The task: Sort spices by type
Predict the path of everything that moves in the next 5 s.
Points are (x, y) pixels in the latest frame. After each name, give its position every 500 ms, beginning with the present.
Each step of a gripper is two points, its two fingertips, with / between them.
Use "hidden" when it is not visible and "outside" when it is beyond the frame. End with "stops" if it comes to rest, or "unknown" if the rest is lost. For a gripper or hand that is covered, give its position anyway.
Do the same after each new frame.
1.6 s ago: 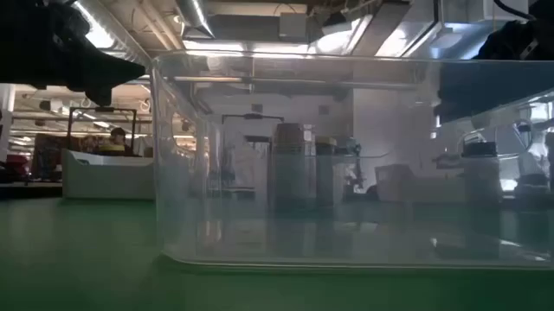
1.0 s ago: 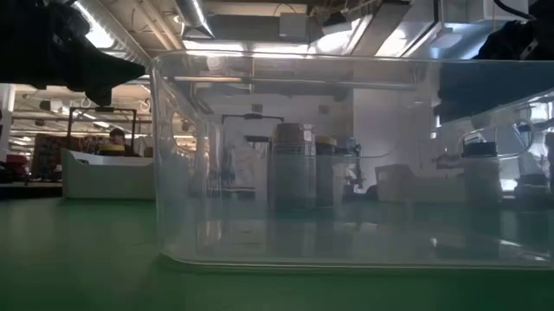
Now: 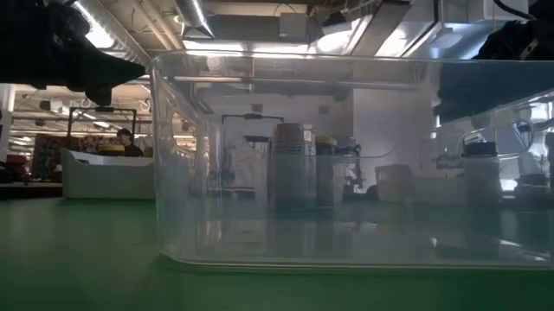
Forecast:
robot's left gripper: (144, 71)/(144, 71) (144, 71)/(144, 71) (144, 71)/(144, 71) (145, 71)/(145, 71) (145, 59)/(145, 59) (148, 34)/(147, 34) (193, 64)/(194, 55) (244, 73)/(252, 60) (293, 84)/(300, 70) (305, 105)/(309, 102) (300, 125)/(301, 125)
robot's right gripper: (439, 93)/(439, 93) (439, 93)/(439, 93) (439, 93)/(439, 93) (439, 93)/(439, 93) (437, 80)/(436, 81) (432, 50)/(431, 51) (425, 57)/(425, 57) (425, 55)/(425, 55) (426, 32)/(425, 32) (408, 52)/(408, 52) (408, 51)/(408, 51)

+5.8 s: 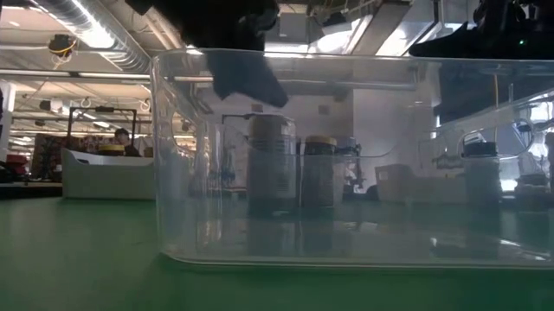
large tan-lidded spice jar with pale label: (272, 165) (272, 165) (272, 165) (272, 165) (270, 165) (269, 165) (269, 165) (269, 165) (264, 158) (234, 122) (190, 94)
robot's left gripper: (285, 100)/(286, 98) (296, 79)/(299, 68) (281, 108)/(286, 97) (279, 124)/(285, 117) (279, 136)/(285, 131) (284, 134)/(288, 129) (273, 139)/(277, 136) (273, 162)/(278, 165) (274, 159)/(277, 160) (239, 100)/(242, 95) (183, 75)/(195, 75)

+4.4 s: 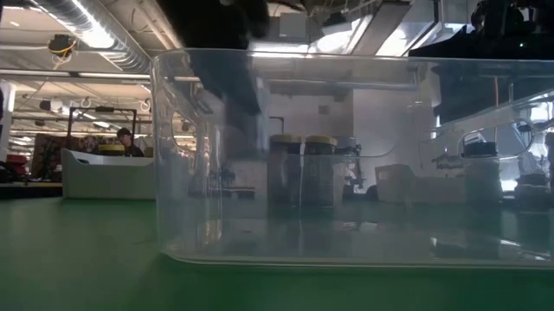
large tan-lidded spice jar with pale label: (245, 130) (192, 91) (180, 108) (167, 124) (154, 136) (140, 147) (126, 158) (109, 156) (111, 157) (123, 161) (127, 162)
white plastic bin: (121, 175) (121, 175) (121, 175) (121, 175) (118, 175) (113, 175) (109, 175) (85, 172) (74, 171) stops
robot's left gripper: (250, 114)/(254, 109) (191, 73)/(201, 73) (159, 100)/(175, 105) (161, 134)/(181, 137) (159, 151)/(178, 154) (141, 161)/(161, 165) (121, 164)/(142, 169) (98, 173)/(115, 172) (115, 154)/(134, 157) (121, 162)/(140, 166) (145, 132)/(164, 133)
robot's right gripper: (407, 55)/(407, 56) (408, 52)/(408, 53) (396, 25)/(396, 25) (381, 9)/(381, 9) stops

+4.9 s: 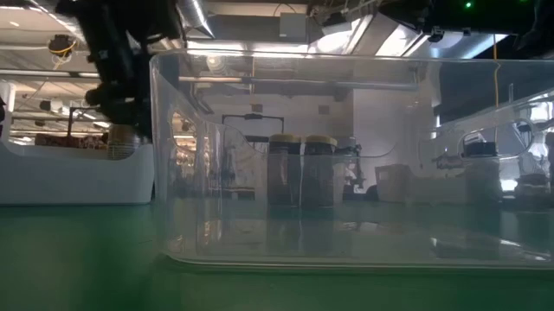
large tan-lidded spice jar with dark green label: hidden hidden hidden hidden hidden hidden hidden hidden hidden (177, 131) (146, 93)
robot's left gripper: (139, 141)/(158, 142) (164, 108)/(183, 111) (150, 124)/(169, 133) (157, 129)/(173, 140) (152, 144)/(166, 157) (151, 151)/(164, 164) (164, 163)/(179, 167) (165, 171)/(180, 175) (169, 173)/(182, 175) (172, 150)/(184, 152) (146, 99)/(159, 94)

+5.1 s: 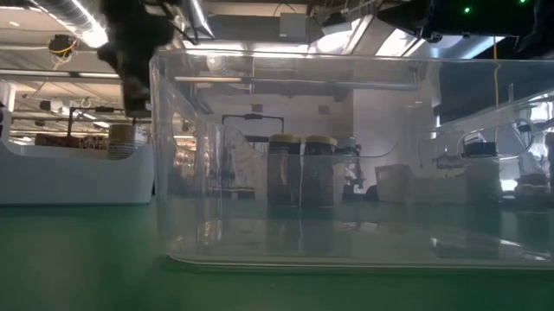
large tan-lidded spice jar with dark green label: (138, 84) (91, 80) (68, 101) (64, 135) (66, 151) (73, 154) (77, 157) stops
robot's left gripper: (133, 91)/(144, 85) (88, 81)/(95, 71) (75, 112)/(78, 110) (68, 145)/(70, 145) (71, 156)/(72, 157) (77, 155)/(77, 156) (81, 155)/(85, 156) (73, 150)/(74, 150) (157, 75)/(158, 62) (195, 76)/(190, 69) (195, 86)/(192, 83)
robot's right gripper: (376, 16)/(377, 16) (376, 16)/(376, 16) (373, 12)/(374, 12) (370, 14)/(370, 14) (370, 17)/(370, 18) (369, 23)/(369, 23) (368, 28)/(368, 29) (369, 39)/(370, 40) (350, 73)/(353, 79) (312, 94)/(320, 98) (304, 133)/(309, 138)

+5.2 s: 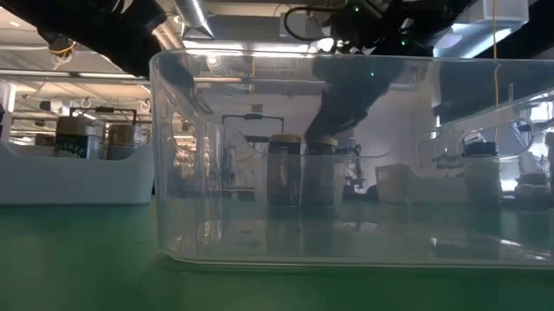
small dark spice jar with yellow lid: (319, 172) (321, 172) (323, 173) (323, 173) (323, 173) (324, 170) (331, 154) (336, 141) (333, 137) (330, 133) (315, 157)
robot's right gripper: (305, 141)/(310, 145) (308, 143)/(314, 148) (308, 139)/(316, 145) (319, 138)/(328, 147) (316, 155)/(327, 160) (310, 170)/(318, 172) (317, 158)/(323, 160) (326, 136)/(332, 138) (331, 112)/(338, 115) (324, 107)/(333, 108) (309, 137)/(318, 138)

